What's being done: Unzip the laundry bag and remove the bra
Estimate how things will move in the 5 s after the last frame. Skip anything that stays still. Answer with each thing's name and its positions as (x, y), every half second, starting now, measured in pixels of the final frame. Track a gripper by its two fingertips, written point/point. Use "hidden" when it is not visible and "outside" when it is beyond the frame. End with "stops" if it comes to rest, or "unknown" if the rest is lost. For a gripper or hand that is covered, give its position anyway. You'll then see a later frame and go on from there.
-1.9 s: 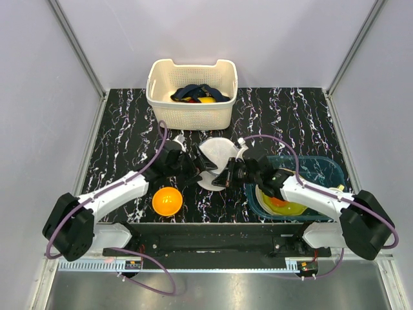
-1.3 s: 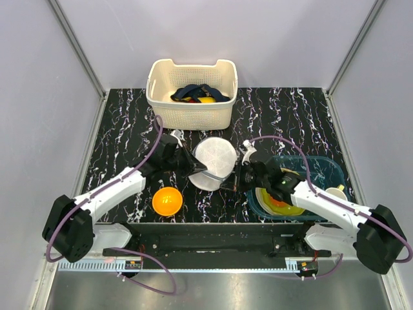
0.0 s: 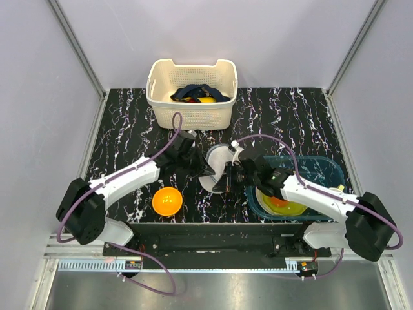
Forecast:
white mesh laundry bag: (216, 167) (213, 168) (210, 170) (206, 161) (195, 162) (191, 163) (190, 165) (195, 165) (198, 168) (202, 169) (204, 170)
dusty rose bra with black trim: hidden hidden hidden hidden (188, 159) (188, 160) (187, 158) (193, 159) (194, 161) (195, 163) (196, 164)
robot's left gripper: (213, 172)/(213, 172) (204, 161)/(204, 161) (199, 162)/(199, 162) (201, 155)/(201, 155) (187, 169)/(199, 161) (164, 162)/(179, 152) (175, 161)/(175, 161) (179, 161)/(179, 161) (181, 162)/(181, 162) stops
robot's right gripper: (214, 190)/(214, 190) (225, 191)/(225, 191) (229, 190)/(230, 190) (228, 175)/(243, 173) (224, 166)/(241, 165) (206, 159)/(225, 158) (191, 158)/(201, 157) (225, 160)/(232, 160) (195, 154)/(211, 151) (183, 171)/(200, 165) (183, 169)/(200, 164)

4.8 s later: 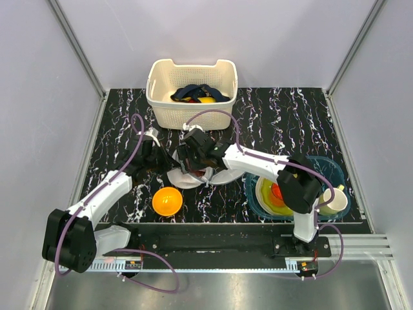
white mesh laundry bag: (204, 169) (205, 170) (206, 171) (210, 176) (212, 179) (211, 180) (211, 180) (211, 180) stops
dusty rose bra with black trim: (196, 165) (196, 164) (196, 164) (202, 139) (209, 82) (196, 86) (201, 83) stops
light pink satin bra: hidden hidden (196, 170) (196, 166) (196, 163) (194, 165) (195, 165) (194, 166) (194, 167) (198, 142) (211, 98)
robot's left gripper: (179, 165)/(179, 165) (179, 166)/(179, 166) (179, 167)/(179, 167) (178, 166)/(178, 166) (179, 167)/(179, 167) (178, 169)/(178, 169) (179, 170)/(179, 170) (180, 170)/(180, 170) (180, 170)/(180, 170) (180, 170)/(180, 170) (181, 173)/(181, 173)
robot's right gripper: (182, 169)/(199, 164) (180, 160)/(197, 156) (188, 162)/(188, 162) (201, 141)/(201, 141) (209, 82)/(209, 82) (198, 91)/(217, 91) (208, 125)/(227, 124) (193, 165)/(208, 161) (196, 177)/(199, 176) (201, 136)/(201, 136) (218, 66)/(218, 66)

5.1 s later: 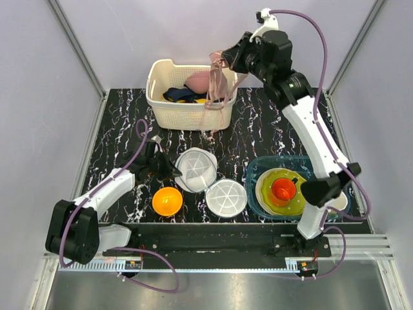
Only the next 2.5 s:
light pink satin bra: (218, 84) (212, 72) (226, 67) (219, 67) (219, 88) (221, 89)
robot's right gripper: (223, 55)/(223, 55) (224, 35)/(224, 35) (225, 28)/(225, 28) (222, 24)/(222, 24) (208, 73)/(222, 78) (230, 77)/(251, 82)

